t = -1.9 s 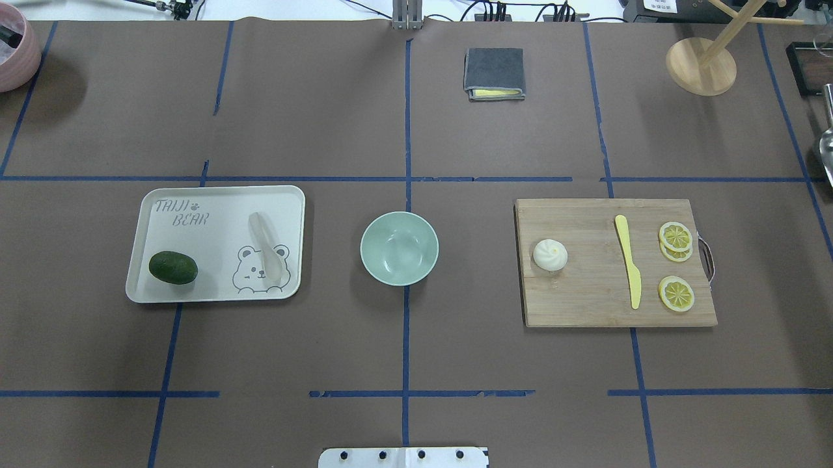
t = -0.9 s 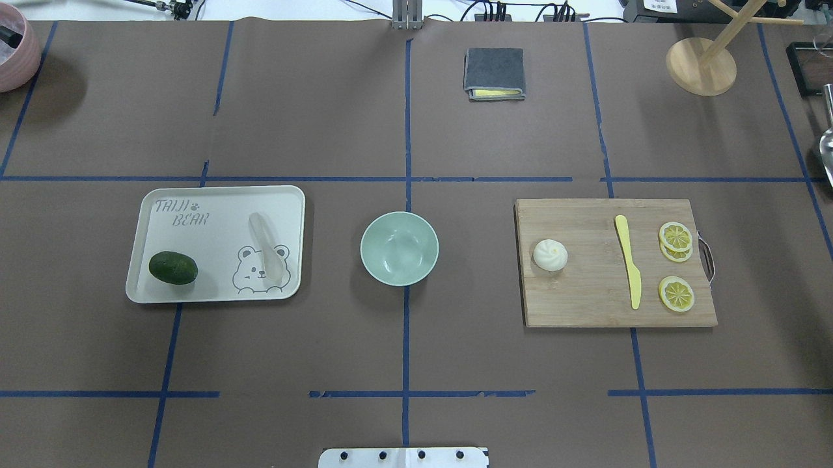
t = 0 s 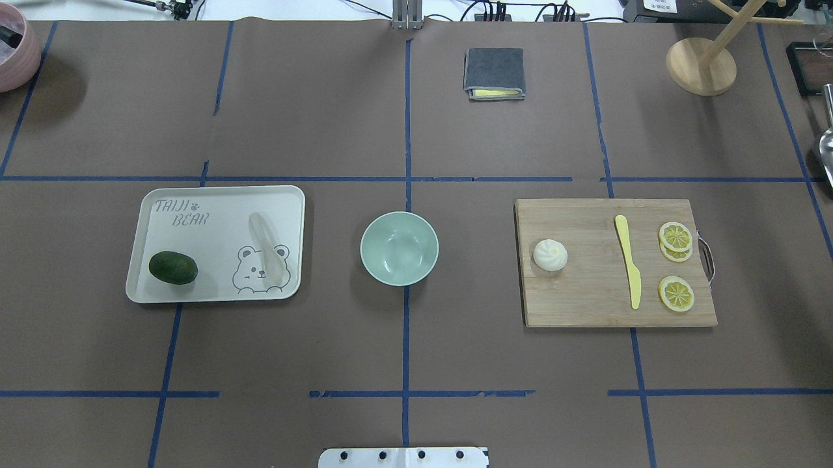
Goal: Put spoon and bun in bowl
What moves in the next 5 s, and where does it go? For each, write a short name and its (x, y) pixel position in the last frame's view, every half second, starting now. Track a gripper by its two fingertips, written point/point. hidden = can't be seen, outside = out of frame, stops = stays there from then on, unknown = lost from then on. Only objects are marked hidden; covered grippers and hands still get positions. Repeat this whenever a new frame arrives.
white ceramic spoon: (267, 248) (267, 248) (267, 248) (267, 248) (267, 248) (267, 248) (263, 247) (294, 231) (368, 213) (391, 236) (394, 239)
robot's left gripper: outside (73, 89)/(118, 112) (155, 167)/(203, 173) (213, 220)/(254, 215) (240, 244)/(273, 239) (252, 247)/(269, 244) (259, 244)/(268, 243) (288, 227)/(297, 225) (354, 216)/(362, 212) (371, 227)/(381, 222) (329, 228)/(378, 222)

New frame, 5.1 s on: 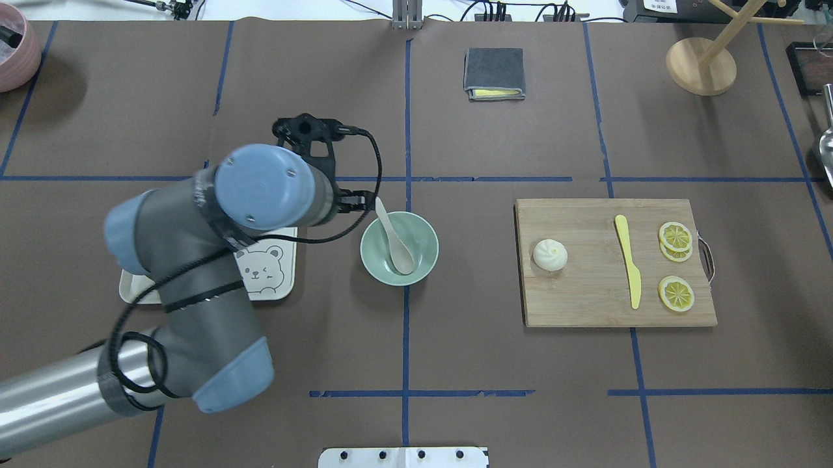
white steamed bun: (551, 255) (551, 255) (551, 255) (551, 255) (551, 255) (551, 255) (551, 256) (549, 256) (544, 254) (484, 246) (415, 244)
robot's left gripper: (309, 216)/(360, 217) (187, 130)/(238, 152) outside/(5, 112) outside outside stops
robot's right gripper: outside (807, 141)/outside (682, 127)/(727, 125) (599, 161)/(653, 159) (559, 214)/(611, 206) (538, 232)/(582, 223) (540, 246)/(565, 240) (550, 250)/(550, 250) (544, 248)/(545, 248) (498, 234)/(498, 234) (409, 229)/(410, 229)

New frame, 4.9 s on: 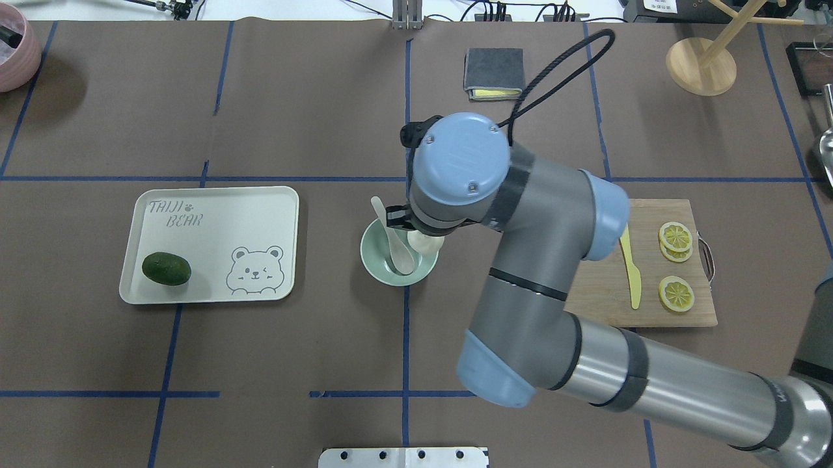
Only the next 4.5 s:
white steamed bun: (426, 238) (394, 255) stops
robot's right gripper: (428, 227)/(428, 227) (395, 242)/(397, 242) (374, 234)/(419, 232) (448, 163)/(502, 156) (628, 106)/(678, 90) (826, 121)/outside outside outside stops

